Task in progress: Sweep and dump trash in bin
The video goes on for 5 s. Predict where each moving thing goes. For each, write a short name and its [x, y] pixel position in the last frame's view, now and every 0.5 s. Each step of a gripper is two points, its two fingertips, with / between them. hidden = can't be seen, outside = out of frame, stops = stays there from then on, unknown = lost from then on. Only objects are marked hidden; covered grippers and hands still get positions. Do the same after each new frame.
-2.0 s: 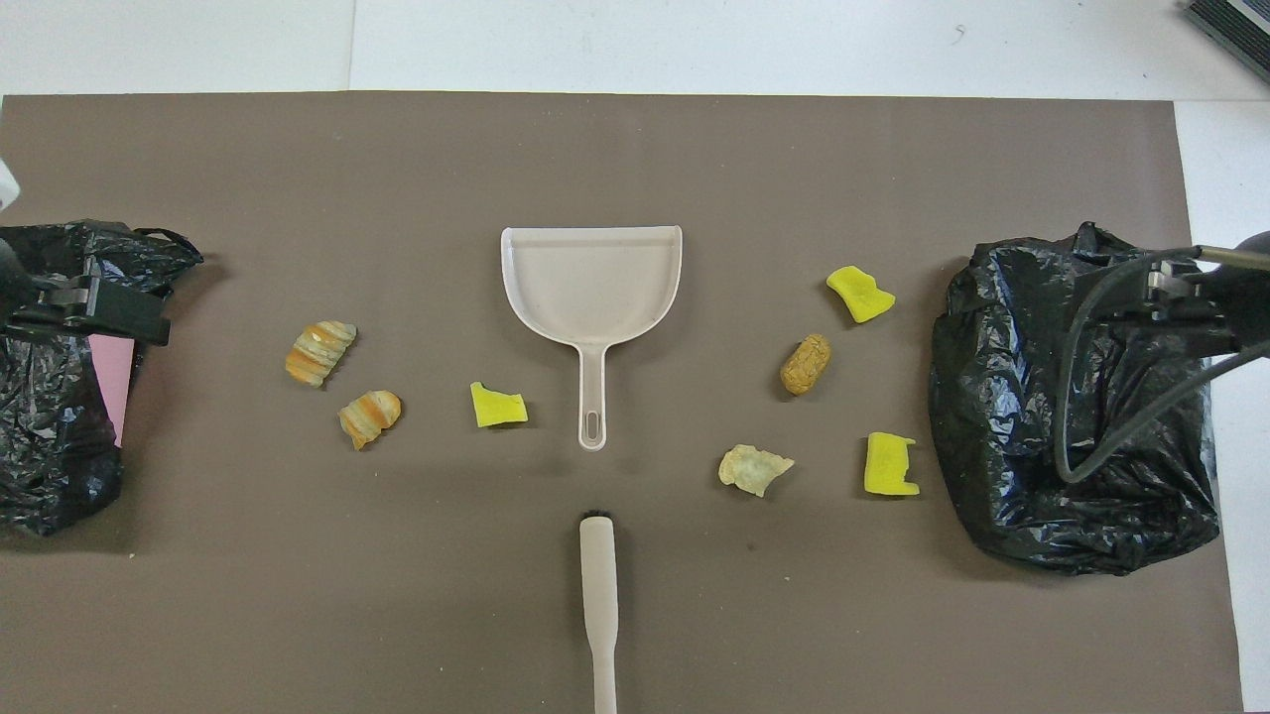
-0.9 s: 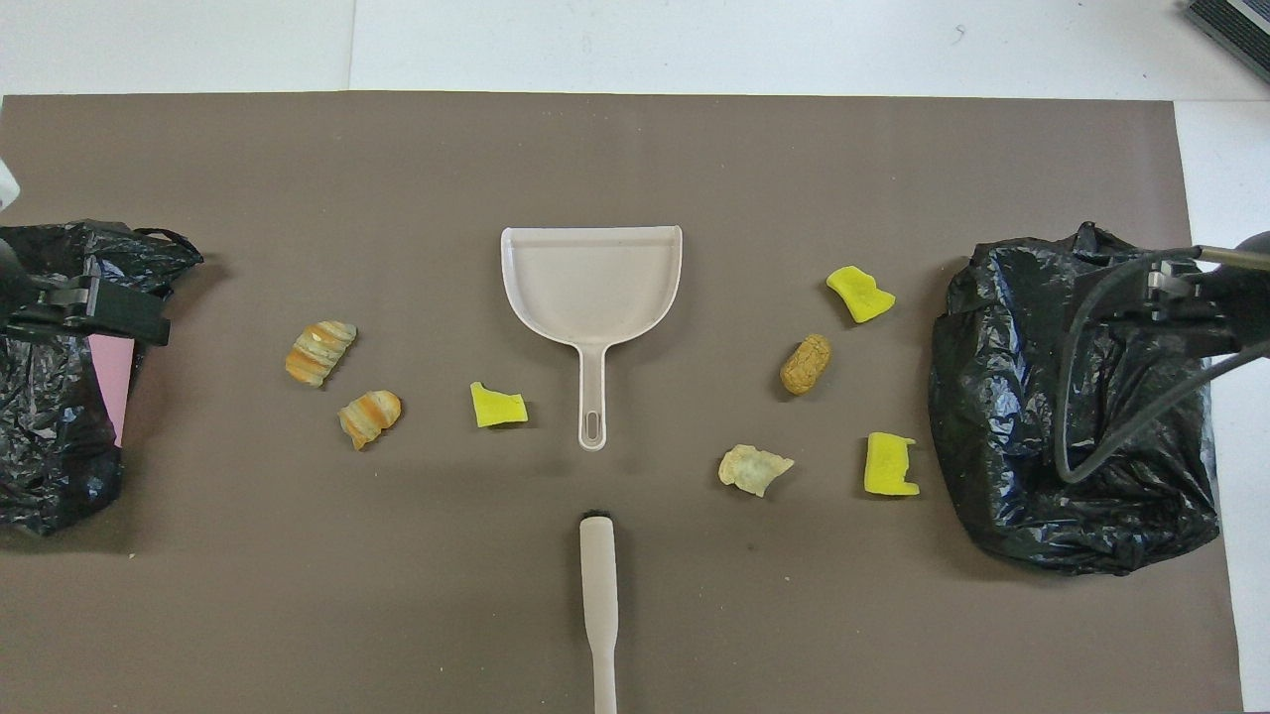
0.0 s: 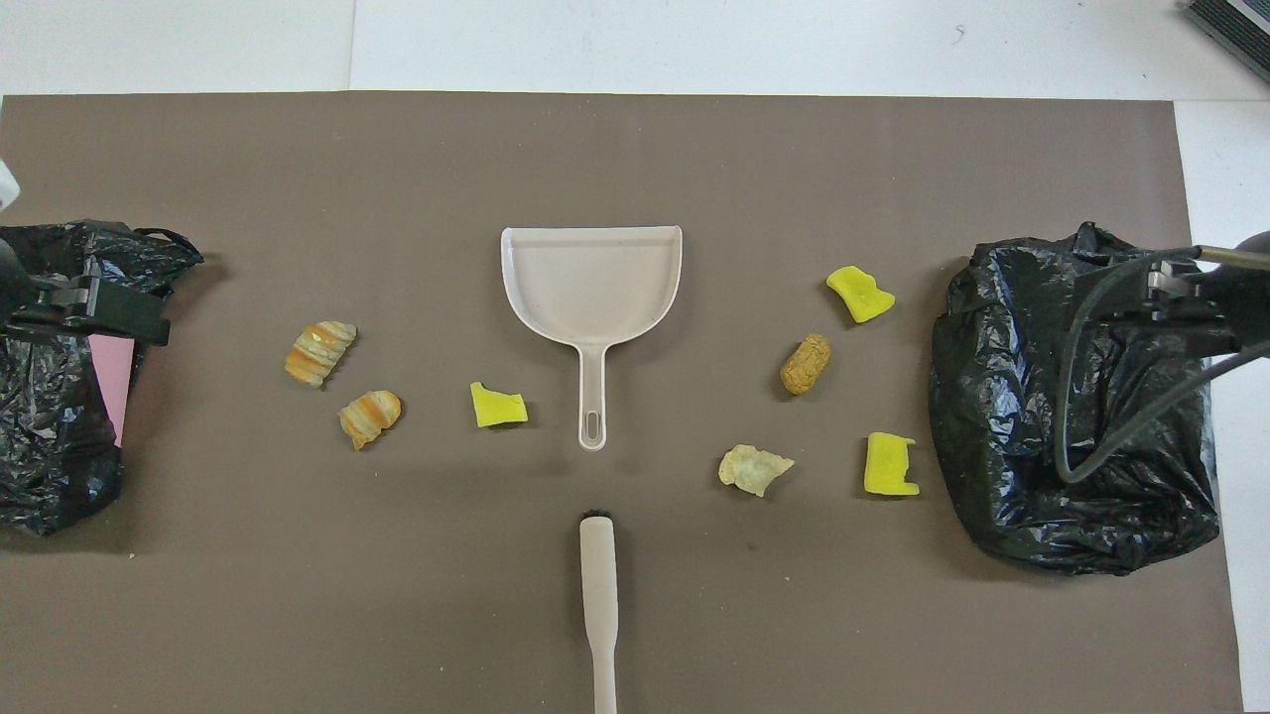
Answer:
robot's left gripper: [155, 330]/[43, 330] [155, 330]/[43, 330] [155, 330]/[43, 330] [160, 330]/[49, 329] [280, 364]/[180, 353] [389, 484]/[305, 464] [495, 572]/[422, 543] [605, 654]/[533, 628] [637, 692]/[563, 670] [628, 690]/[578, 678] [597, 662]/[576, 659]
robot's right gripper: [1189, 341]/[1073, 318] [1189, 341]/[1073, 318] [1186, 338]/[1071, 314] [1066, 304]/[959, 286] [858, 300]/[765, 292] [737, 320]/[649, 318] [646, 356]/[566, 359] [628, 362]/[552, 366] [630, 383]/[562, 388] [611, 386]/[581, 388] [610, 382]/[586, 384]

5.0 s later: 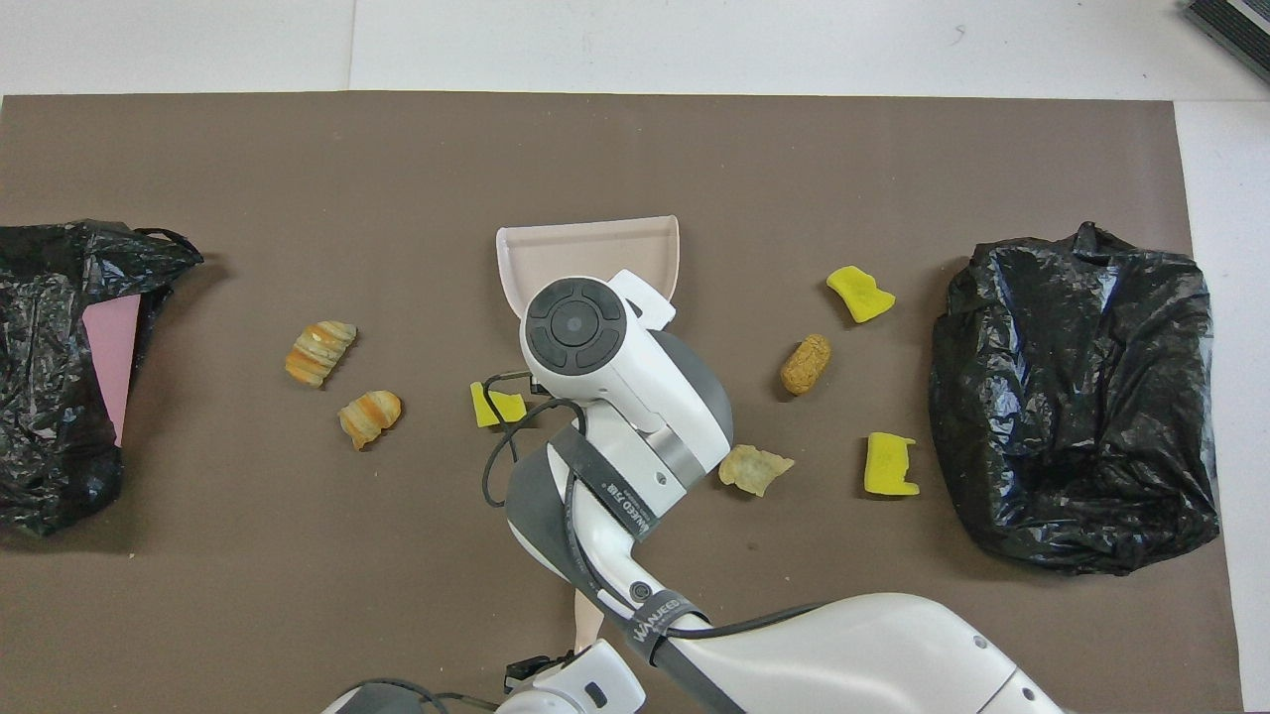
beige dustpan: [593, 305] [617, 266] [631, 279] [627, 313] [622, 348] [616, 369] [617, 376] [618, 383] [620, 393] [619, 402] [623, 408]
beige hand brush: [591, 609] [501, 529] [386, 445] [322, 424] [265, 409] [353, 405] [485, 429] [499, 450] [457, 471] [432, 516] [501, 515]
orange-striped pastry piece: [320, 353] [320, 353] [320, 353] [320, 353] [320, 353] [399, 334] [513, 348] [552, 361] [556, 369] [559, 381] [565, 390]
small orange-striped pastry piece: [369, 416] [369, 416] hidden [369, 416] [369, 416] [404, 423] hidden hidden [480, 458] [480, 458] [518, 448]
small yellow sponge scrap: [498, 405] [479, 393] [465, 383] [464, 383] [464, 383] [466, 383] [540, 409] [580, 423] [591, 432] [597, 441] [602, 449]
robot's left gripper: [598, 662]/[577, 659] [524, 571]/[503, 574] [410, 486]/[386, 491] [279, 456]/[256, 461] [262, 446]/[240, 450] [359, 442]/[339, 443] [502, 471]/[482, 469] [545, 453]/[525, 452] [490, 495]/[469, 503] [465, 552]/[446, 564] [532, 550]/[512, 557]
robot's right gripper: [610, 382]/[586, 384] [655, 345]/[630, 352] [713, 340]/[693, 357] [724, 338]/[714, 362] [720, 340]/[716, 365] [708, 352]/[707, 377] [705, 357]/[704, 382] [706, 356]/[706, 381] [705, 355]/[709, 380] [706, 361]/[712, 385] [711, 367]/[717, 391]

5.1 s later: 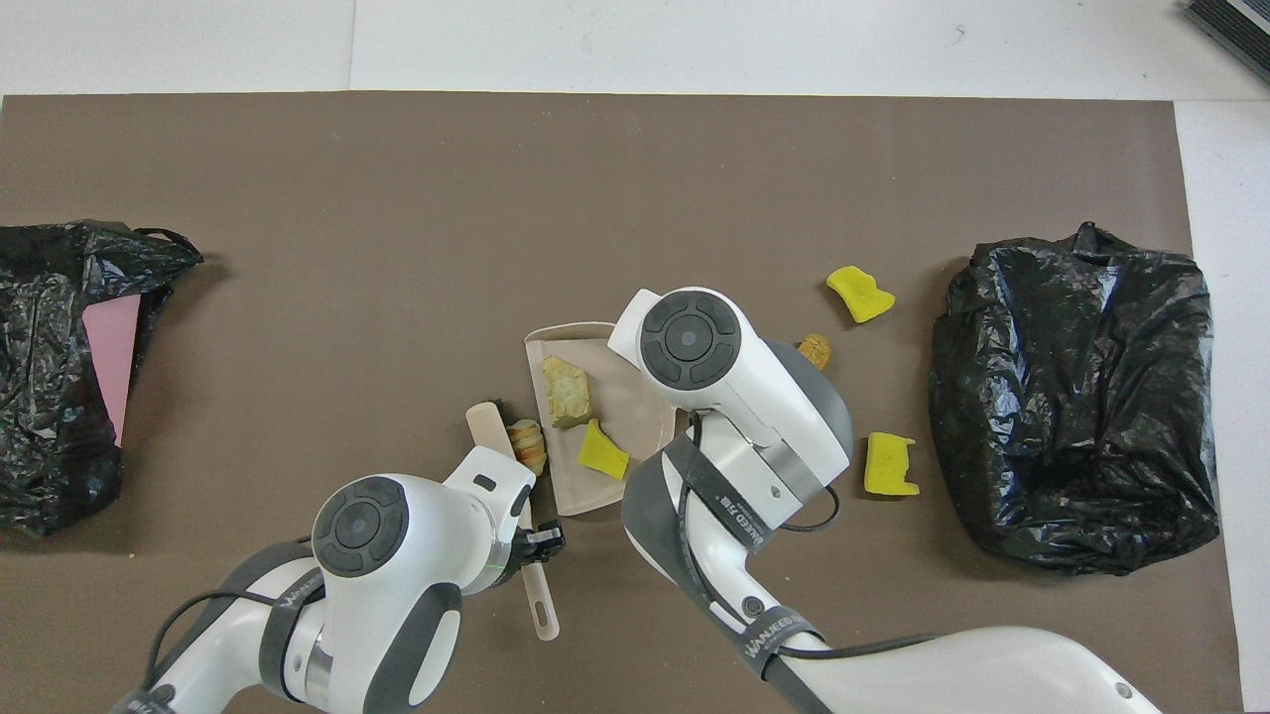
beige dustpan: [623, 409] [623, 411] [631, 403] [680, 370] [808, 342] [1005, 363] [1137, 389] [1177, 407] [1177, 413] [1188, 424] [1224, 411]
beige hand brush: [512, 514] [563, 494] [520, 482] [539, 540] [580, 598] stops
orange-striped pastry piece: [566, 391] [593, 371] [601, 367] [647, 335] [774, 308] [968, 325] [1099, 348] [1124, 369] [1095, 380] [1065, 394] [1074, 399]
small orange-striped pastry piece: [524, 446] [590, 434] [597, 426] [641, 393] [765, 371] [954, 394] [1081, 418] [1113, 433] [1083, 439] [1034, 460] [1034, 460]
small yellow sponge scrap: [603, 450] [637, 440] [643, 434] [689, 406] [820, 386] [1017, 408] [1150, 432] [1181, 448] [1142, 461] [1075, 487] [1079, 492]
robot's left gripper: [546, 549]/[527, 555] [590, 532]/[570, 537] [536, 511]/[516, 517] [567, 582]/[545, 588] [608, 648]/[587, 653] [620, 614]/[563, 629] [550, 482]/[476, 498] [464, 366]/[390, 379] [328, 306]/[244, 316] [220, 304]/[118, 309] [208, 308]/[105, 314]
robot's right gripper: [711, 368]/[717, 391] [713, 369]/[719, 392] [713, 367]/[719, 391] [766, 328]/[771, 353] [921, 294]/[925, 323] [1137, 313]/[1142, 342] outside outside outside outside outside

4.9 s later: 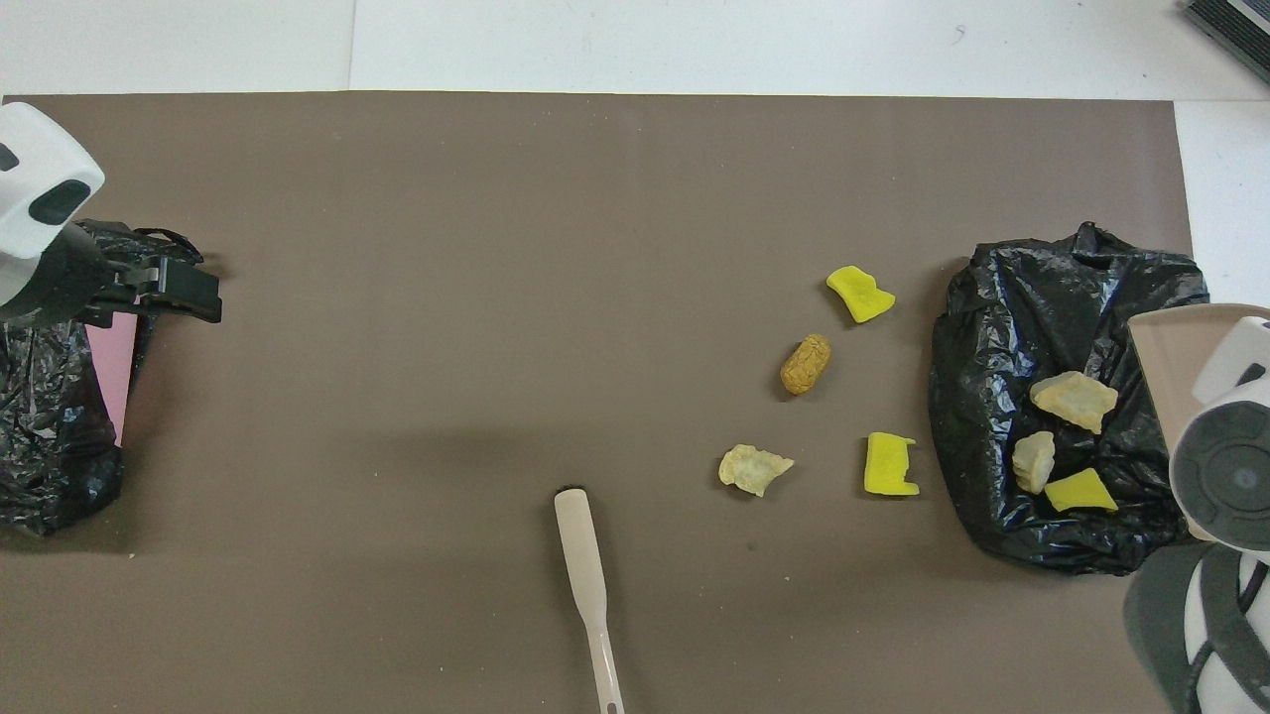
beige dustpan: [1226, 420] [1214, 358] [1133, 303] [927, 249] [731, 221] [616, 254] [578, 273] [581, 284] stops
robot's left gripper: [210, 308]/[107, 313] [215, 308]/[111, 312] [200, 316]/[94, 315] [204, 318]/[99, 316] [208, 319]/[102, 316] [207, 319]/[101, 316] [208, 321]/[103, 318] [208, 321]/[103, 318] [213, 316]/[109, 314] [282, 294]/[184, 287] [428, 281]/[343, 274]
robot's right gripper: outside outside outside [1068, 282]/[1049, 312] [795, 292]/[768, 308] [624, 334]/[598, 337] [579, 359]/[555, 359] [586, 358]/[562, 358] [605, 349]/[550, 347] [633, 500]/[546, 507] [637, 659]/[557, 676]

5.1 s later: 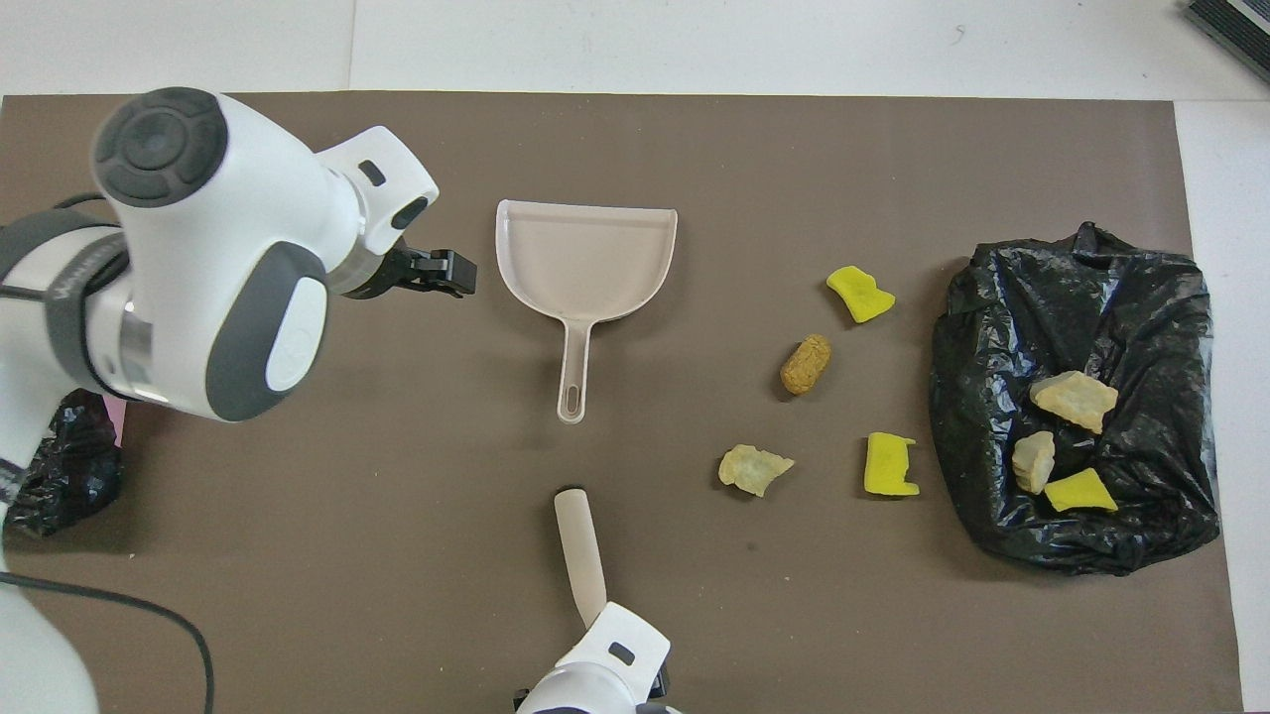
beige dustpan: [583, 286] [583, 286] [583, 286] [576, 282] [519, 274] [492, 312] [508, 387] [554, 456] [577, 471] [589, 470] [589, 456]
beige hand brush: [589, 599] [589, 599] [589, 599] [599, 595] [727, 575] [848, 555] [918, 549] [924, 535] [837, 504] [724, 494] [701, 481]
rectangular yellow sponge scrap: [889, 464] [889, 464] [889, 464] [889, 464] [889, 464] [889, 464] [889, 464] [886, 461] [804, 428] [689, 418] [642, 417]
pale crumpled food scrap: [752, 468] [752, 468] [752, 468] [752, 468] [752, 468] [752, 468] [752, 468] [752, 468] [752, 468] [679, 490] hidden
robot's left gripper: [453, 283]/[369, 277] [574, 327]/[498, 322] [606, 364]/[538, 359] [579, 358]/[555, 357] [498, 331]/[473, 326] [416, 386]/[396, 369] [397, 436]/[388, 412] [454, 491]/[449, 466] [482, 510]/[476, 486] [496, 510]/[491, 485] [503, 498]/[496, 473]
robot's right gripper: [636, 666]/[557, 684] [641, 671]/[567, 689] [620, 674]/[592, 681] [622, 676]/[601, 681] [729, 661]/[706, 662] [853, 641]/[829, 636] [928, 627]/[904, 620] [934, 617]/[911, 612] [847, 575]/[825, 572] [725, 575]/[704, 574] [695, 576]/[673, 576]

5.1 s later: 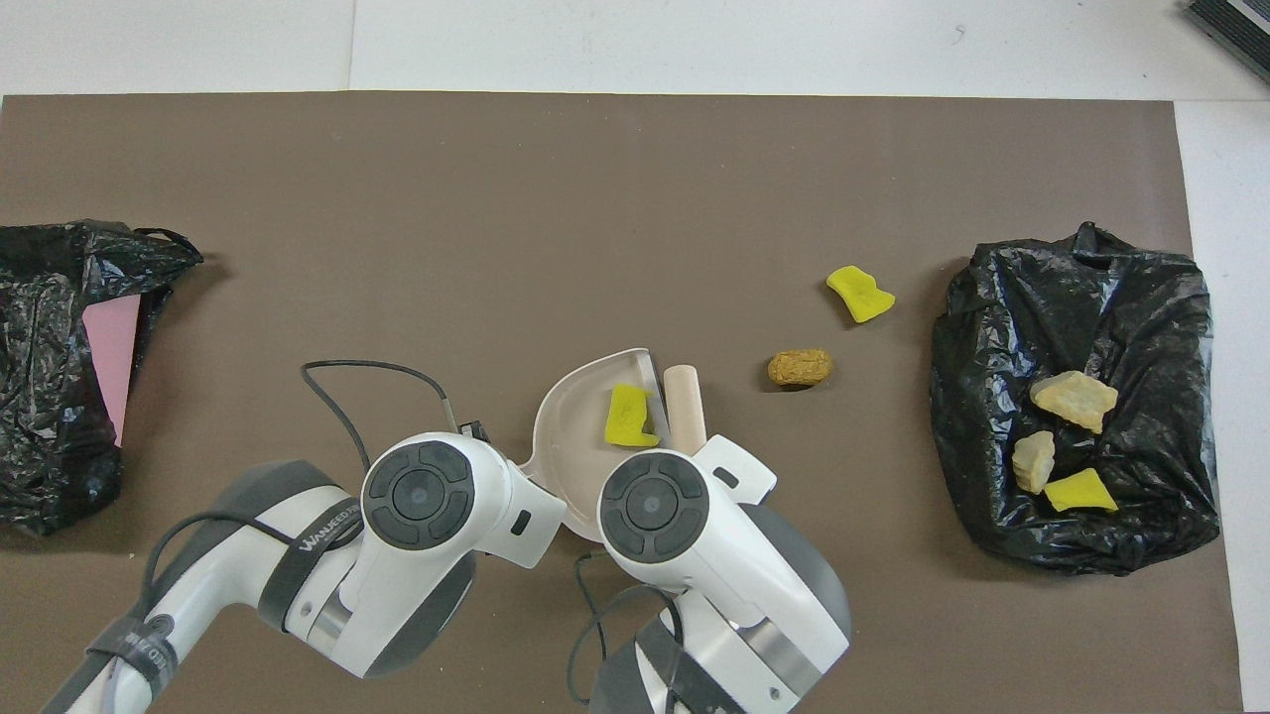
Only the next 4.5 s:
beige dustpan: [589, 452] [584, 437] [596, 443] [600, 447] [606, 453] [607, 453] [595, 441] [530, 420] [481, 397] [409, 355]
beige hand brush: [695, 478] hidden hidden hidden hidden [696, 443] [662, 446] [657, 434] [653, 451] [631, 526]
rectangular yellow sponge scrap: [629, 416] [617, 398] [620, 399] [624, 404] [623, 409] [605, 407] [572, 405] [520, 384] [471, 360] [399, 313]
flared yellow sponge scrap: [859, 294] hidden [859, 294] hidden hidden hidden [610, 400] [582, 384] [533, 364] [458, 318]
brown nugget: [800, 367] hidden [800, 367] [797, 370] [740, 406] [647, 448] hidden [570, 436] [520, 415] [448, 374]
pale crumpled food scrap: hidden [631, 466] [647, 467] [652, 471] [651, 479] [633, 487] [607, 493] [563, 475] [510, 456] [437, 418]
robot's left gripper: [498, 494]/[492, 470] [489, 481]/[481, 458] [512, 505]/[500, 483] [517, 511]/[505, 490] [520, 516]/[509, 493] [520, 513]/[510, 490] [502, 491]/[494, 468] [439, 459]/[433, 436] [383, 432]/[379, 408] [307, 389]/[304, 363]
robot's right gripper: [715, 556]/[693, 559] [834, 414]/[812, 419] [938, 336]/[915, 341] [921, 387]/[901, 393] [828, 450]/[808, 458] [743, 496]/[724, 505] [706, 507]/[687, 516] [704, 498]/[684, 508] [705, 501]/[683, 508] [668, 588]/[646, 592]

